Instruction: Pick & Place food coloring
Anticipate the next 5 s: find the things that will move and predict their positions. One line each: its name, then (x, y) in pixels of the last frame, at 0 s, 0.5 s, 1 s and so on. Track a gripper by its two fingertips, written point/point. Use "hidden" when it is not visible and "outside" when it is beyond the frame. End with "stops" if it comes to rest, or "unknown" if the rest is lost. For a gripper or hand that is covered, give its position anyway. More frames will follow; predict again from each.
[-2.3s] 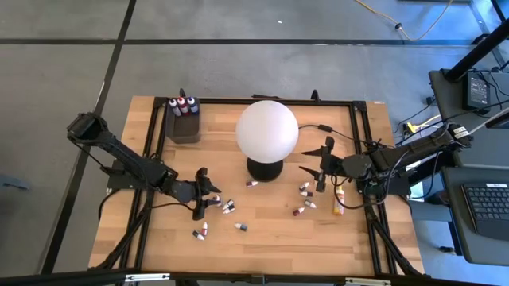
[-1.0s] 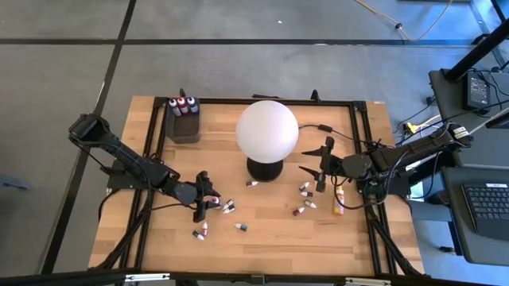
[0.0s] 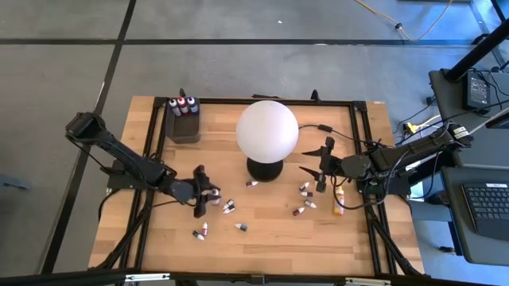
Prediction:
large blue food coloring bottle: (215, 196) hidden hidden hidden hidden hidden hidden (174, 114) stops
robot's left gripper: (221, 190)/(221, 196) (195, 130)/(200, 133) (173, 110)/(179, 111) (169, 107)/(175, 106) (171, 109)/(177, 108) (168, 109)/(176, 108) (170, 105)/(178, 104) (204, 112)/(210, 115) (228, 176)/(226, 183) (221, 198)/(219, 206) (207, 220)/(205, 229)

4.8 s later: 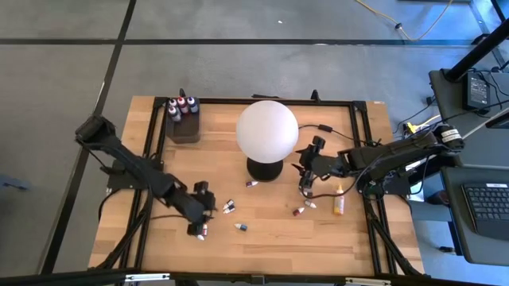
small dark green bottle: (198, 235) hidden hidden hidden hidden hidden (191, 161) (188, 132) hidden hidden hidden
robot's left gripper: (214, 211)/(213, 219) (198, 230)/(196, 239) (198, 229)/(196, 237) (198, 229)/(196, 238) (198, 229)/(196, 236) (192, 221)/(192, 225) (188, 155)/(191, 158) (173, 129)/(177, 131) (186, 125)/(190, 127) (188, 132)/(192, 134) (188, 133)/(192, 135)

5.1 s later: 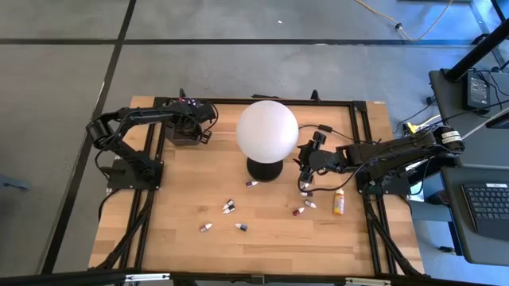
robot's left gripper: (188, 133)/(192, 135) (190, 135)/(193, 137) (189, 135)/(195, 139) (195, 123)/(201, 128) (221, 159)/(225, 166) (238, 180)/(241, 187) (240, 184)/(243, 192) (243, 180)/(247, 191) (249, 180)/(252, 190) (250, 183)/(251, 188) (230, 173)/(231, 176)

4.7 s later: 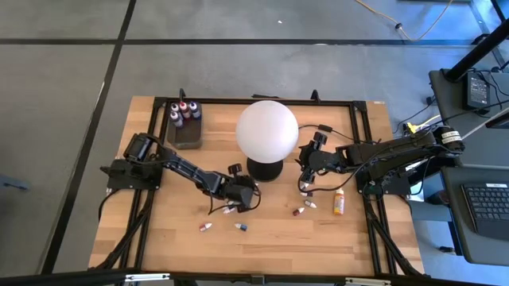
small purple bottle: (252, 184) hidden hidden hidden hidden hidden hidden hidden (194, 147) stops
robot's left gripper: (249, 184)/(250, 187) (213, 159)/(216, 162) (186, 139)/(190, 141) (184, 139)/(187, 141) (190, 138)/(194, 140) (191, 140)/(194, 143) (191, 142)/(196, 145) (184, 121)/(190, 126) (211, 156)/(214, 163) (222, 210)/(222, 218) (212, 224)/(214, 233)

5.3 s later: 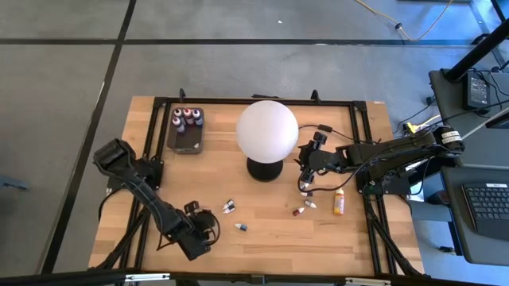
robot's left gripper: (209, 224)/(211, 232) (199, 223)/(202, 230) (200, 224)/(203, 232) (201, 226)/(202, 229) (194, 191)/(197, 194) (191, 136)/(195, 137) (188, 134)/(192, 136) (191, 139)/(195, 141) (195, 129)/(199, 132) (218, 162)/(221, 167) (227, 191)/(231, 200)

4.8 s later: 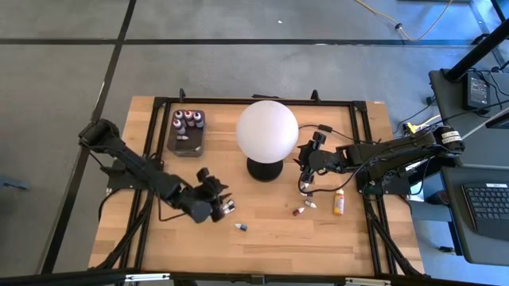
robot's left gripper: (229, 187)/(232, 193) (225, 195)/(230, 204) (227, 198)/(230, 206) (228, 198)/(230, 202) (211, 159)/(214, 162) (188, 141)/(191, 143) (181, 141)/(184, 143) (181, 143)/(185, 146) (181, 144)/(185, 147) (179, 143)/(185, 147) (186, 127)/(193, 133)

